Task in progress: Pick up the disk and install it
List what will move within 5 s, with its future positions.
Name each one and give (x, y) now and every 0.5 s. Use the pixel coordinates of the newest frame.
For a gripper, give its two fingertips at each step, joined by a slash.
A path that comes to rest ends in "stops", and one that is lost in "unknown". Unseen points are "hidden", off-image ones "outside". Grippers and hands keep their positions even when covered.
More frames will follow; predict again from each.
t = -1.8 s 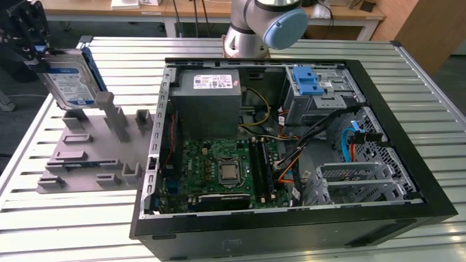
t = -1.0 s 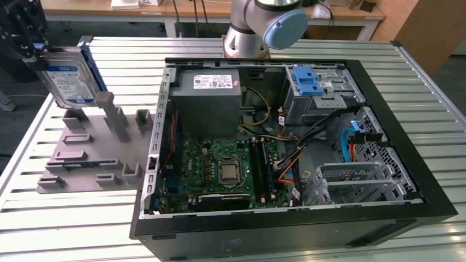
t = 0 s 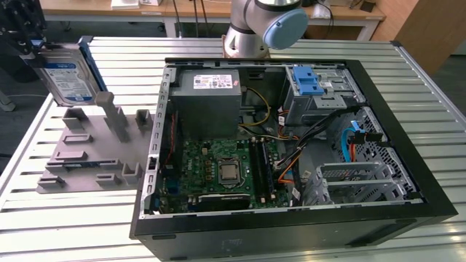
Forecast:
hard drive in blue caddy: (69, 74) (69, 73) (68, 72) (68, 71) (67, 70) (67, 69) (66, 68) (65, 67) (64, 65) stops
gripper: (49, 60)/(44, 69) (49, 59)/(43, 68) (48, 58)/(42, 67) (48, 57)/(42, 66) (47, 56)/(41, 65) (46, 55)/(40, 64) (45, 54)/(39, 62) (45, 52)/(39, 61) (44, 51)/(38, 59) stops

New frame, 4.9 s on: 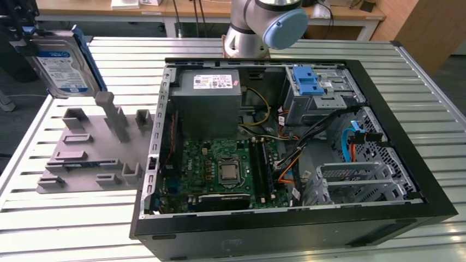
hard drive in blue caddy: (63, 63) (62, 62) (61, 61) (61, 60) (59, 58) (58, 55) (57, 53) (56, 51) (54, 48) stops
gripper: (43, 49)/(36, 58) (42, 48)/(36, 57) (42, 47)/(35, 56) (41, 46)/(34, 54) (40, 44)/(33, 53) (38, 42)/(32, 50) (37, 39)/(30, 48) (34, 36)/(27, 44) (32, 32)/(25, 41) stops

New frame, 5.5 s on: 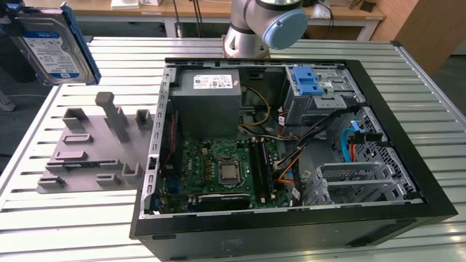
hard drive in blue caddy: (52, 45) (52, 45) (51, 44) (51, 43) (50, 42) (49, 41) (49, 40) (48, 39) stops
gripper: (30, 29)/(23, 38) (30, 29)/(23, 37) (29, 28)/(22, 36) (29, 27)/(21, 35) (28, 26)/(21, 34) (27, 24)/(20, 33) (26, 23)/(19, 32) (26, 22)/(18, 31) stops

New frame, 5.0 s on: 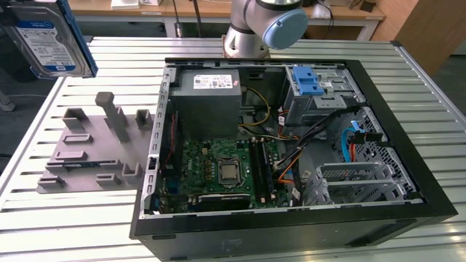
hard drive in blue caddy: (47, 36) (46, 36) (46, 35) (45, 34) (45, 33) (44, 33) (44, 32) (43, 31) (43, 30) stops
gripper: (24, 20)/(16, 28) (24, 19)/(16, 27) (23, 18)/(15, 26) (23, 17)/(15, 26) (22, 17)/(14, 25) (22, 16)/(14, 24) (21, 15)/(13, 23) (20, 14)/(12, 22) (20, 13)/(12, 21) (19, 11)/(10, 19) (18, 9)/(9, 18)

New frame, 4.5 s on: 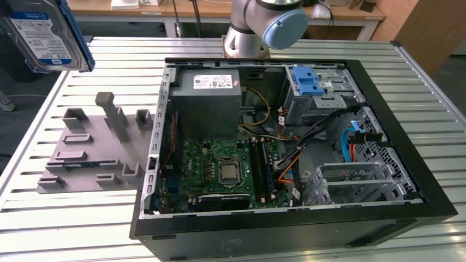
hard drive in blue caddy: (42, 28) (41, 27) (41, 25) (40, 24) (39, 23) (38, 21) (37, 19) (36, 18) (36, 17) stops
gripper: (19, 11)/(10, 19) (18, 9)/(9, 18) (16, 8)/(8, 16) (15, 6)/(7, 14) (14, 4)/(6, 13) (14, 3)/(5, 11) (13, 2)/(4, 10) (12, 0)/(3, 8) outside/(2, 7) stops

